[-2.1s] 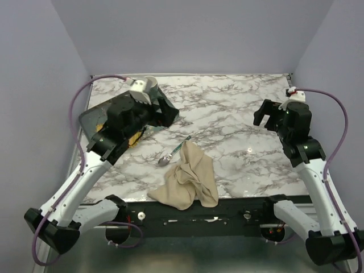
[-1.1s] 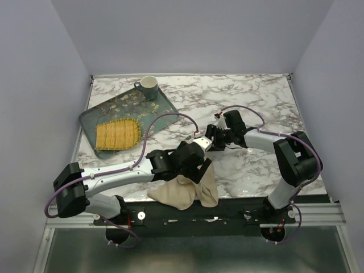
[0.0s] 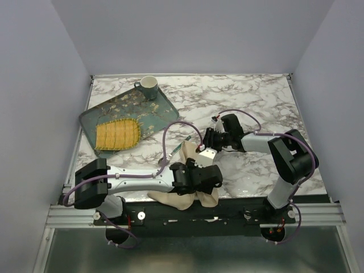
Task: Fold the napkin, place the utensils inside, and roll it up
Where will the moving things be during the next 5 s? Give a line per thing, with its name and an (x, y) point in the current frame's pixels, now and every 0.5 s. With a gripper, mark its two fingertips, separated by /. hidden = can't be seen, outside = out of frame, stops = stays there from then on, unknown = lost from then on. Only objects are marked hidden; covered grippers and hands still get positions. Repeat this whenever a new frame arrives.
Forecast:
beige cloth napkin: (187, 179) (187, 179) (190, 168) (212, 154) (235, 139) (238, 135) (229, 137) (227, 137) (227, 137) (231, 136) (236, 135)
robot's left gripper: (193, 178)/(209, 184) (195, 177)/(195, 177) (182, 148)/(182, 148) (170, 75)/(170, 75) (177, 71)/(177, 71) (204, 68)/(204, 68) (183, 71)/(200, 72) (209, 107)/(218, 109) (221, 129)/(229, 131) (229, 133)/(237, 133) (237, 130)/(244, 129)
robot's right gripper: (196, 151)/(200, 152) (198, 149)/(198, 149) (217, 118)/(217, 118) (321, 87)/(321, 87) (348, 119)/(348, 119) (289, 99)/(289, 99) (275, 91)/(293, 94) (257, 118)/(269, 123) (262, 137)/(265, 140) (268, 141)/(269, 142) (279, 144)/(280, 145)

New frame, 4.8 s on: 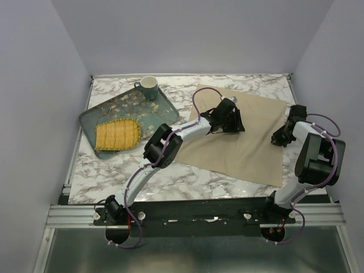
beige cloth napkin: (235, 135) (237, 135) (237, 135) (237, 135) (238, 136) (240, 137) (241, 138) stops
robot's left gripper: (236, 131)/(243, 130) (233, 129)/(244, 129) (227, 110)/(240, 111) (199, 122)/(212, 122) (196, 141)/(205, 141) (188, 146)/(198, 147) (179, 128)/(191, 128) (145, 121)/(159, 118) (141, 125)/(156, 123) (137, 125)/(154, 122) (136, 125)/(154, 122)
robot's right gripper: (274, 142)/(274, 143) (283, 141)/(285, 143) (264, 136)/(268, 141) (268, 146)/(271, 149) (272, 154)/(276, 157) (276, 156)/(280, 159) (246, 142)/(258, 145) (185, 151)/(190, 148) (176, 158)/(184, 154) (178, 161)/(184, 158) (181, 159)/(181, 159)

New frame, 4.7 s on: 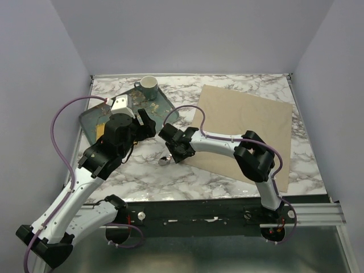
beige cloth napkin: (241, 138) (245, 136) (249, 135) (253, 133) (254, 131) (256, 129) (257, 127) (259, 126) stops
robot's left gripper: (137, 125)/(154, 122) (136, 125)/(154, 122) (141, 124)/(160, 122) (152, 124)/(172, 125) (159, 124)/(178, 127) stops
robot's right gripper: (178, 161)/(183, 158) (181, 156)/(181, 156) (214, 134)/(214, 134) (254, 123)/(254, 123) (270, 112)/(270, 112) (276, 109)/(276, 109) (281, 108)/(281, 108) (285, 105)/(285, 105) (287, 103)/(287, 103) (287, 103)/(287, 103) (290, 101)/(290, 101)

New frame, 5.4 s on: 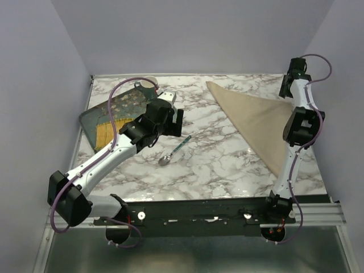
beige cloth napkin: (260, 125) (260, 125) (260, 125) (260, 125) (260, 125) (260, 125) (260, 125) (260, 125) (260, 126) (257, 129) (250, 132)
robot's left gripper: (161, 123)/(180, 127) (202, 106)/(204, 105) (222, 88)/(222, 88) (213, 83)/(213, 83) (210, 86)/(210, 86) (197, 75)/(197, 75) (182, 92)/(182, 92) (181, 91)/(181, 91) (181, 89)/(181, 89) (182, 94)/(182, 94) (188, 103)/(188, 103)
robot's right gripper: (286, 98)/(297, 100) (260, 112)/(270, 119) (239, 112)/(247, 117) (237, 117)/(244, 122) (232, 112)/(241, 115) (224, 108)/(231, 107) (224, 110)/(230, 108) (225, 113)/(228, 112) (226, 113)/(226, 113) (221, 119)/(221, 119) (210, 129)/(215, 128)

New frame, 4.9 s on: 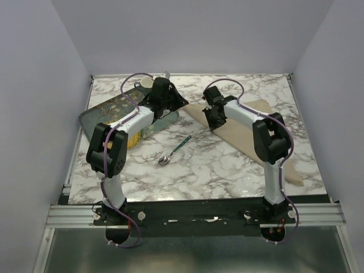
robot's left gripper: (187, 102)/(187, 102) (189, 103)/(189, 103) (184, 108)/(184, 108) (185, 103)/(185, 103) (185, 104)/(185, 104) (185, 104)/(185, 104) (185, 101)/(185, 101) (186, 99)/(186, 99) (185, 99)/(185, 99) (179, 94)/(182, 93) (156, 106)/(170, 101)
robot's right gripper: (211, 129)/(213, 129) (222, 128)/(228, 129) (249, 139)/(253, 141) (263, 150)/(267, 153) (279, 166)/(281, 169) (294, 172)/(295, 173) (291, 179)/(291, 179) (295, 182)/(295, 182) (295, 185)/(295, 185) (276, 145)/(283, 151) (198, 131)/(210, 136)

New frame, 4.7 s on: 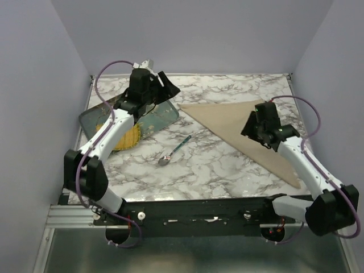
spoon with teal handle: (173, 151) (173, 151) (174, 151) (174, 152) (174, 152) (177, 151) (185, 148) (192, 144) (193, 144) (193, 144) (187, 143)
robot's left gripper: (169, 94)/(179, 90) (147, 109)/(162, 106) (144, 116)/(159, 114) (145, 116)/(161, 115) (145, 116)/(161, 115) (145, 116)/(161, 115) (144, 140)/(160, 138) (163, 151)/(175, 147) (174, 150)/(181, 148) (182, 147)/(182, 147) (173, 145)/(173, 145)
robot's right gripper: (245, 131)/(255, 136) (180, 137)/(192, 143) (173, 148)/(181, 154) (170, 150)/(176, 156) (170, 156)/(174, 159) (172, 156)/(174, 158) (182, 152)/(182, 152) (191, 144)/(191, 144) (190, 143)/(190, 143) (193, 143)/(193, 144) (202, 145)/(214, 134)

